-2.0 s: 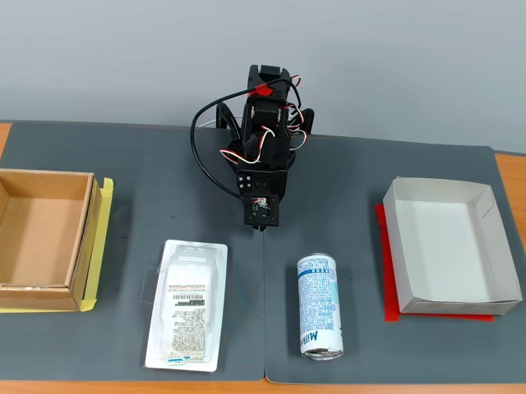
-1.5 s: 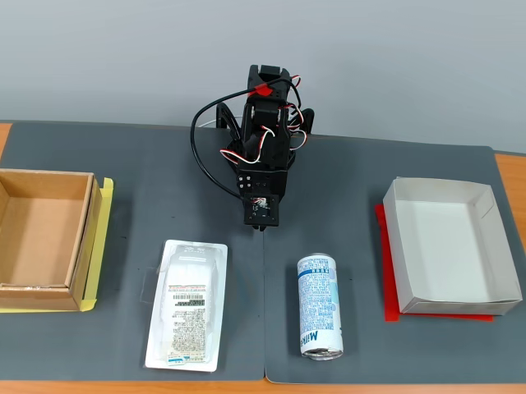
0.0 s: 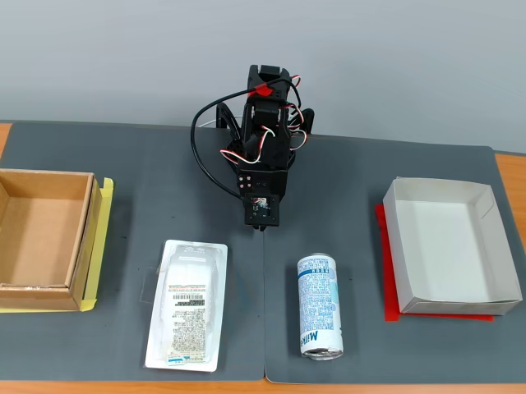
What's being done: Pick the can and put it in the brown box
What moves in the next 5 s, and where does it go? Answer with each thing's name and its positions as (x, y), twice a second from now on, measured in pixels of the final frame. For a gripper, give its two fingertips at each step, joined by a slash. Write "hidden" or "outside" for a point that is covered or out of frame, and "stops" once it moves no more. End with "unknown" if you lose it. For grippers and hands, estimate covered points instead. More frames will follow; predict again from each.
gripper: (258, 231)/(258, 231) (258, 231)/(258, 231) (258, 239)/(257, 239) (273, 240)/(272, 240) (308, 267)/(307, 267) (330, 288)/(330, 288) (329, 292)/(308, 295) (338, 299)/(301, 303) (337, 303)/(301, 305) (333, 311)/(299, 313) (336, 318)/(313, 319)

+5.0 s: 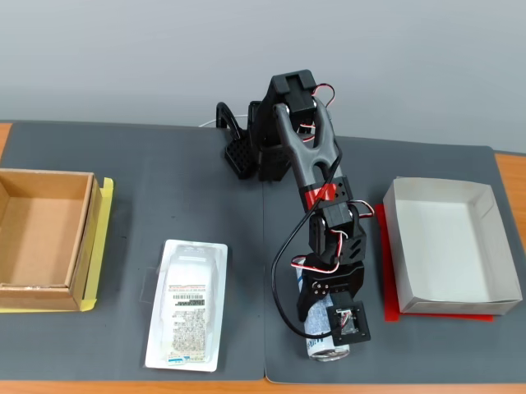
white and blue Milkis can: (322, 307) (307, 293) (221, 257) (115, 213) (45, 204) (19, 216) (13, 229) (16, 236) (27, 236) (26, 236) (22, 236)
gripper: (336, 318)/(313, 319) (333, 305)/(312, 308) (257, 274)/(232, 276) (117, 215)/(91, 206) (53, 225)/(29, 216) (31, 230)/(8, 221) (29, 227)/(5, 217) (29, 227)/outside (75, 211)/(38, 197) (137, 208)/(101, 190) (214, 207)/(212, 207)

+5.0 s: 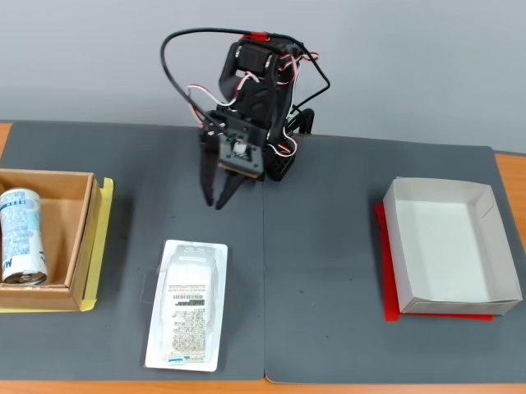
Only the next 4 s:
gripper: (214, 207)/(212, 207) (270, 206)/(269, 206) (268, 228)/(268, 228) (261, 240)/(260, 240) (264, 232)/(264, 232) stops

